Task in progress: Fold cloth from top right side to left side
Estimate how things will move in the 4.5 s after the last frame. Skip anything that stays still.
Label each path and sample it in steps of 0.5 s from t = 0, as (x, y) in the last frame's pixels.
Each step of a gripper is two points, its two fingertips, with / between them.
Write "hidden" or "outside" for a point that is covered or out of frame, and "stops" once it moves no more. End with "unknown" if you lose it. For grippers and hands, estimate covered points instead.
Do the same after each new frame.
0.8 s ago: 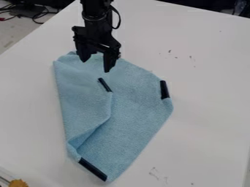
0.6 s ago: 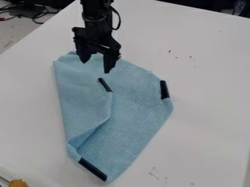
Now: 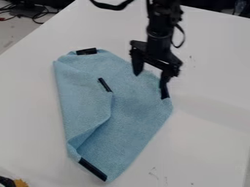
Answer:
light blue cloth: (107, 109) (107, 109) (107, 109) (107, 107) (108, 106) (106, 105) (102, 105) (99, 108) (99, 110) (98, 111)
black robot gripper: (136, 76)/(162, 87) (162, 87)/(187, 99) (156, 84)/(180, 96) (159, 85)/(174, 93) (162, 87)/(167, 89) (153, 75)/(158, 77) (125, 66)/(130, 67) (94, 74)/(105, 74) (73, 83)/(93, 84) (57, 90)/(84, 92)

